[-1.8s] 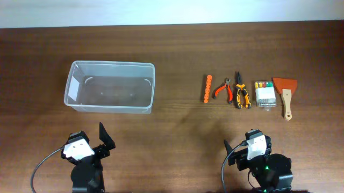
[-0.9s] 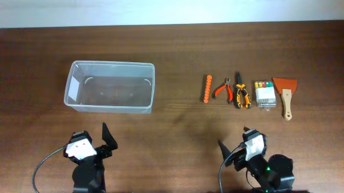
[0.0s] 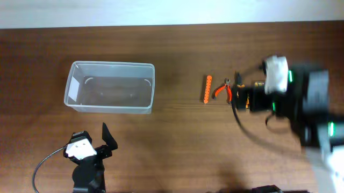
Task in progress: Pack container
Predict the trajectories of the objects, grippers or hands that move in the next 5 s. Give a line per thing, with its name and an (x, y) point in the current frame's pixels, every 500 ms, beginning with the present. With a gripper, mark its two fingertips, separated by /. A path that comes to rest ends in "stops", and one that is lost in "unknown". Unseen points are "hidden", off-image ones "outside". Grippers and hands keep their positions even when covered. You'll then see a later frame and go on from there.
clear plastic container: (110, 87) (110, 87) (110, 87) (118, 87) (139, 87) (155, 85) (158, 84) (159, 84) (155, 85) (153, 85) (152, 85)
robot's right gripper: (231, 86)/(261, 81) (157, 75)/(180, 70) (136, 94)/(158, 88) (155, 98)/(162, 97) (197, 96)/(203, 97) (190, 89)/(211, 91) (296, 56)/(324, 67) (234, 78)/(246, 81) (203, 89)/(203, 89) (243, 71)/(243, 71) (278, 87)/(297, 92)

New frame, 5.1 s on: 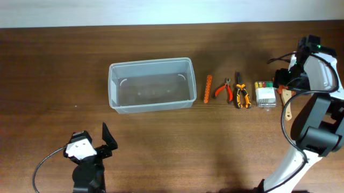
orange scraper with wooden handle: (286, 96) (286, 96) (285, 94) (242, 95) (199, 95) (156, 96) stops
clear pack of coloured screwdrivers: (266, 95) (266, 95) (266, 95) (266, 95) (266, 95) (266, 95) (266, 95) (266, 95) (266, 95) (267, 85) (216, 72)
robot's right gripper: (276, 88)/(295, 92) (280, 94)/(295, 98) (280, 96)/(288, 98) (286, 89)/(291, 91) (200, 54)/(205, 51) (156, 98)/(157, 93) (158, 84)/(169, 59) (263, 46)/(289, 47) (255, 87)/(276, 92) (256, 94)/(267, 97) (215, 42)/(229, 39)

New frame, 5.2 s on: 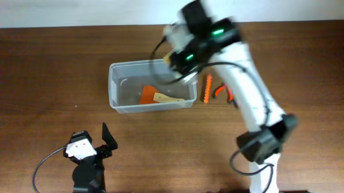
clear plastic container: (152, 85) (154, 81) (154, 79) (154, 79) (152, 87) (152, 87) (152, 87) (156, 80) (162, 67) stops
orange scraper with wooden handle: (159, 95) hidden hidden hidden hidden (157, 103) hidden hidden hidden (167, 81) hidden
clear pack of coloured screwdrivers: (181, 68) (151, 101) (139, 114) (139, 114) (137, 118) (137, 119) (137, 119) (137, 119) (137, 118) (138, 118) (150, 111)
robot's right gripper: (168, 70)/(178, 61) (128, 112)/(129, 96) (149, 103)/(155, 79) (143, 114)/(151, 92) (137, 128)/(143, 107) (135, 114)/(144, 91) (119, 138)/(128, 116) (137, 119)/(148, 102) (135, 127)/(146, 109) (140, 130)/(147, 118) (153, 108)/(161, 99)

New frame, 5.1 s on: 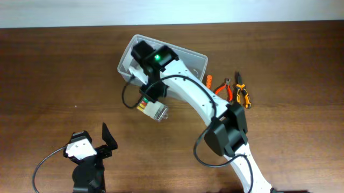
clear plastic container: (162, 67) (162, 67) (163, 66) (163, 66) (163, 66) (163, 66) (163, 66) (163, 66) (163, 67) (159, 72) (158, 75)
orange scraper with wooden handle: hidden hidden (167, 80) (167, 80) (167, 80) (167, 80) (167, 80) (167, 80) (166, 81) (164, 86) (163, 88)
clear pack of coloured screwdrivers: (153, 109) (153, 109) (153, 109) (152, 99) (152, 58) (185, 52) (185, 73) (184, 76) (183, 76) (180, 79) (180, 79)
robot's right gripper: (148, 100)/(156, 90) (148, 110)/(159, 97) (153, 123)/(165, 108) (152, 113)/(162, 101) (154, 61)/(167, 49) (179, 61)/(192, 53) (174, 76)/(192, 64) (147, 67)/(165, 53) (147, 70)/(165, 57) (145, 89)/(162, 75) (157, 78)/(176, 64)

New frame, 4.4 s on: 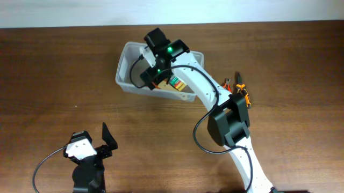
clear plastic container: (160, 71) (158, 75) (157, 78) stops
orange and black long-nose pliers: (242, 92) (242, 92) (242, 92) (242, 92) (242, 92) (208, 65) (173, 47) (148, 72) (144, 76) stops
robot's right gripper: (146, 85)/(163, 71) (148, 89)/(165, 75) (249, 44)/(273, 43) (242, 92)/(258, 94) (244, 102)/(252, 102) (248, 88)/(249, 88) (176, 54)/(177, 53) (158, 68)/(159, 67) (163, 73)/(169, 61) (230, 55)/(245, 53) (226, 92)/(237, 93)

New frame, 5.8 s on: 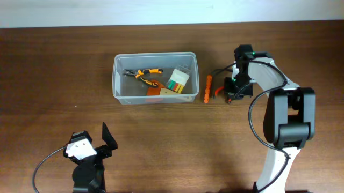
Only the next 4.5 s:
small red cutting pliers: (225, 91) (169, 78) (141, 83) (138, 88) stops
orange bit holder strip: (207, 89) (207, 89) (207, 89) (207, 89) (207, 89) (207, 89) (209, 89) (198, 74) (154, 74) (158, 87)
robot's right gripper: (229, 98)/(230, 99) (192, 38)/(193, 37) (148, 81)/(148, 80) (148, 91)/(152, 78) (213, 37)/(227, 32) (207, 82)/(218, 84) (208, 90)/(209, 90) (207, 59)/(208, 59) (148, 80)/(148, 79) (151, 83)/(151, 81)

